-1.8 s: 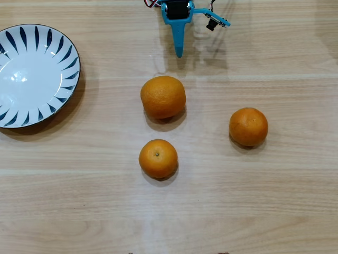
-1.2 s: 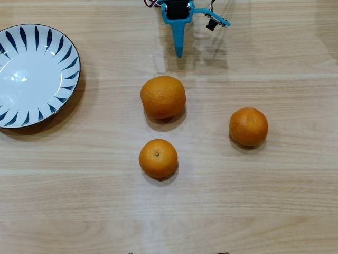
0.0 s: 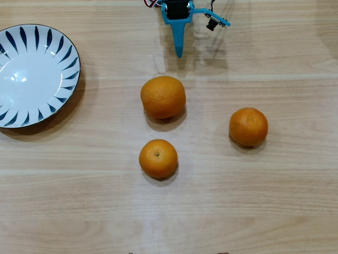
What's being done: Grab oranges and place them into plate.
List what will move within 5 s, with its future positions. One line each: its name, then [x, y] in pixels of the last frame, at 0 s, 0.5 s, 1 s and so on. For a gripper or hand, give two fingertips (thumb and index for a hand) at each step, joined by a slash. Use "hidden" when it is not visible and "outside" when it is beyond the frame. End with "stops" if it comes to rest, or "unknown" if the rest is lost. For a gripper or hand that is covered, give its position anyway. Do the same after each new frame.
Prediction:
gripper: [179, 59]/[179, 59] [180, 58]/[180, 58] [183, 45]/[183, 45] [180, 36]/[180, 36] [190, 53]/[189, 53] [179, 78]/[179, 79] [167, 78]/[155, 84] [182, 66]/[146, 73] [191, 75]/[153, 79] [188, 87]/[153, 91] [183, 100]/[149, 102]

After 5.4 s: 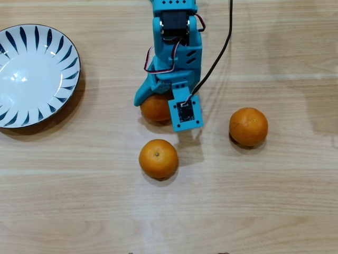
large orange: [162, 101] [160, 95] [91, 62] [29, 49] [2, 61] [0, 61] [0, 63] stops
human hand: outside outside outside outside [292, 26]/[274, 6] [300, 30]/[281, 12] outside outside outside outside outside
gripper: [179, 100]/[151, 102] [175, 94]/[147, 96] [112, 65]/[79, 63] [48, 56]/[15, 47] [25, 70]/outside [26, 73]/outside [59, 72]/[58, 72] [169, 80]/[169, 80] [198, 116]/[198, 116] [177, 143]/[176, 143] [172, 148]/[141, 149]

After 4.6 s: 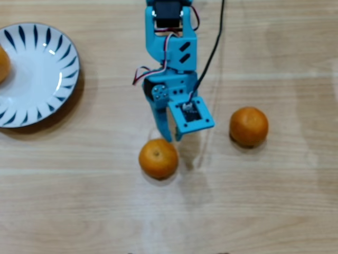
small orange with green stem: [158, 159] [158, 159] [158, 159] [158, 161] [142, 152] [105, 125] [44, 84] [21, 69] [28, 79] [39, 89] [42, 92]
human hand: outside outside outside outside outside outside outside [332, 12]/[308, 3] [326, 17]/[299, 5] outside outside
gripper: [174, 144]/[172, 144] [172, 150]/[141, 151] [175, 160]/[146, 160] [175, 170]/[147, 169] [172, 172]/[151, 172] [146, 146]/[124, 144] [49, 100]/[27, 89] [17, 78]/outside [21, 89]/[3, 74] [16, 86]/outside [100, 98]/[94, 97]

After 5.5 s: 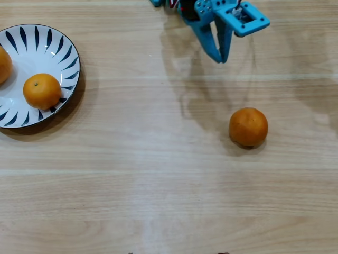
small darker orange: [248, 127] [248, 127] [248, 127] [248, 127] [248, 127] [250, 128] [215, 113] [122, 76] [62, 56] [40, 52] [22, 49]
gripper: [220, 65]/[219, 65] [260, 61]/[244, 68] [269, 84]/[234, 97] [272, 102]/[238, 113] [269, 124]/[236, 134] [265, 129]/[242, 135] [241, 112]/[218, 119] [134, 88]/[107, 86] [52, 44]/[32, 31] [31, 47]/[12, 32] [31, 63]/[13, 48]

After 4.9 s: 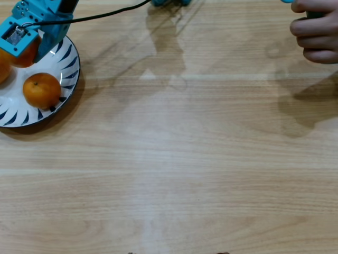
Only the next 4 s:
small darker orange: [22, 49] [25, 52] [34, 60] stops
human hand: [308, 13]/[293, 7] [308, 14]/[288, 3] outside outside outside outside outside outside outside
gripper: [32, 63]/[13, 48] [31, 61]/outside [53, 78]/[8, 54] [150, 72]/[147, 72] [186, 64]/[186, 64] [178, 56]/[178, 56] stops

